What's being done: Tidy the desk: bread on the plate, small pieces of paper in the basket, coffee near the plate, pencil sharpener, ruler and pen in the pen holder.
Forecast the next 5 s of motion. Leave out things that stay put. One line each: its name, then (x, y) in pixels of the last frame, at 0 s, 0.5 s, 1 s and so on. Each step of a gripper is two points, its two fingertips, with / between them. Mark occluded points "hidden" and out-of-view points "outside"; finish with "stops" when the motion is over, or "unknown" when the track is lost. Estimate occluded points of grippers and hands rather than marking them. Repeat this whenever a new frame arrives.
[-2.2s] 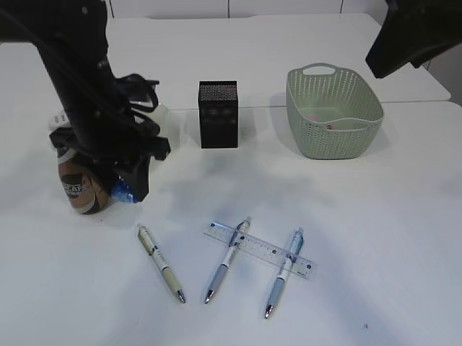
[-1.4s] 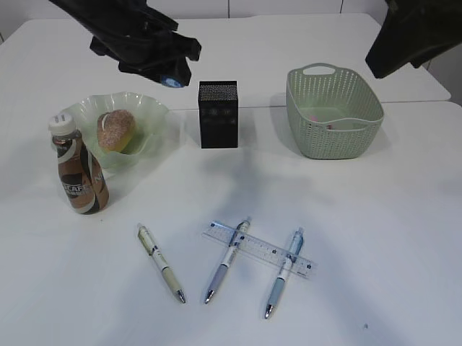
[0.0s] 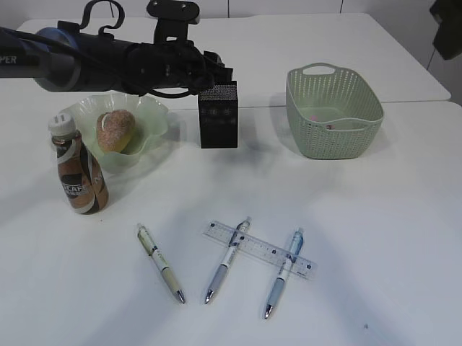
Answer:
robot's left gripper: (204, 65)/(220, 67) (205, 63)/(221, 65) (207, 82)/(222, 84) (208, 81)/(224, 83) (205, 75)/(228, 78) (195, 64)/(218, 69) (167, 57)/(192, 62) (118, 58)/(145, 62) (94, 15)/(123, 18) outside outside
robot's right gripper: (440, 51)/outside (444, 41)/outside (438, 46)/outside (438, 46)/outside (437, 45)/outside (438, 46)/outside (439, 58)/outside (390, 78)/(426, 67) (351, 103)/(381, 93) (325, 143)/(350, 131) (307, 157)/(329, 142)

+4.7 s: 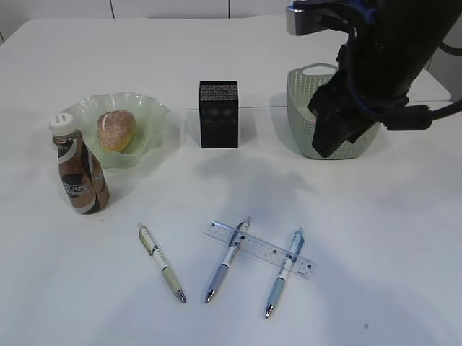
robot's right gripper: (321, 149)/(345, 136) (302, 160)/(323, 145) (298, 174)/(319, 159) (299, 175)/(319, 159) (295, 170)/(315, 154) (289, 186)/(308, 170) (280, 215)/(301, 195) (264, 238)/(282, 212) (262, 253)/(279, 227) (258, 255)/(273, 229) (256, 256)/(270, 229)

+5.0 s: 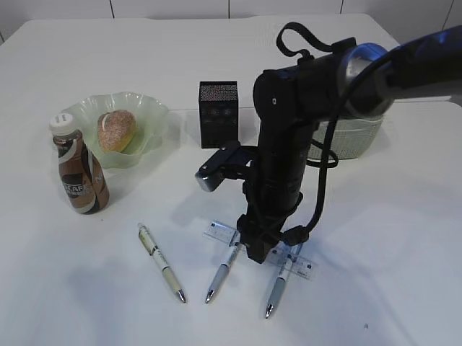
clear plastic ruler: (260, 250) (260, 250) (260, 250) (258, 251) (246, 227) (215, 174) (178, 124) (168, 96) (199, 81) (218, 58) (216, 47)
robot's right gripper: (256, 257)/(271, 230) (259, 267)/(273, 240) (259, 270)/(272, 244) (261, 264)/(269, 250) (251, 246)/(260, 233) (223, 188)/(233, 177) (181, 140)/(194, 131) (151, 107)/(165, 99) (211, 96)/(226, 90) (213, 70)/(229, 64) (210, 49)/(227, 42)

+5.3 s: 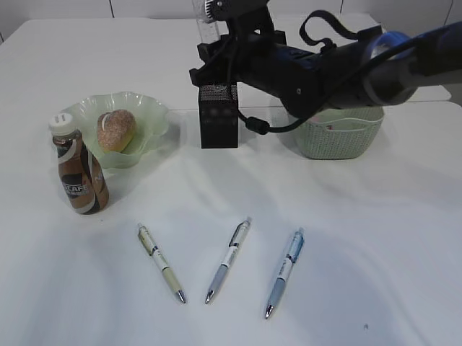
clear plastic ruler: (213, 49) (217, 50) (220, 50) (221, 54) (221, 62) (220, 70) (220, 73) (218, 82) (214, 104) stops
robot's right gripper: (207, 52)/(223, 45) (222, 38)/(239, 32) (216, 53)/(231, 48) (218, 63)/(233, 59) (216, 69)/(231, 65) (217, 74)/(231, 71) (216, 78)/(231, 75) (215, 81)/(233, 76) (214, 79)/(234, 74) (218, 51)/(239, 46) (237, 48)/(260, 43)

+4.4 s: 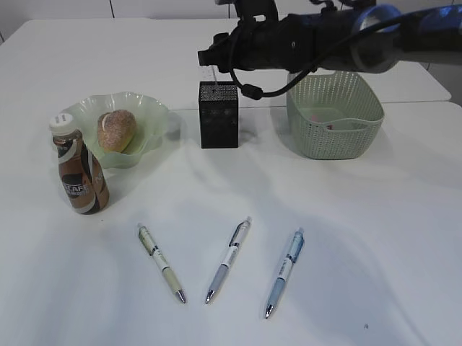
robot's right gripper: (216, 56)/(237, 52) (230, 43)/(254, 38) (257, 82)/(282, 78) (271, 104)/(300, 105) (287, 131)/(317, 134) (308, 217)/(343, 223) (277, 221)/(308, 231) (276, 244)/(305, 254) (274, 254)/(302, 264) (272, 251)/(299, 261) (272, 251)/(299, 261)

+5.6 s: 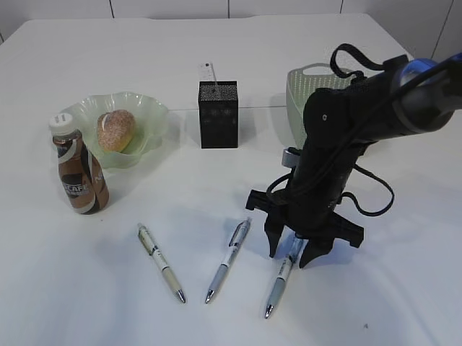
blue and white pen: (284, 273) (284, 273) (283, 274) (283, 270) (275, 233) (267, 177) (256, 131) (242, 90) (229, 49) (221, 40) (225, 48)
robot's right gripper: (272, 254)/(300, 264) (273, 257)/(300, 267) (278, 259)/(293, 265) (279, 258)/(289, 261) (266, 223)/(275, 224) (263, 172)/(272, 171) (250, 106)/(258, 106) (231, 47)/(239, 46) (223, 12)/(231, 10) (222, 36)/(229, 35) (223, 50)/(230, 49)

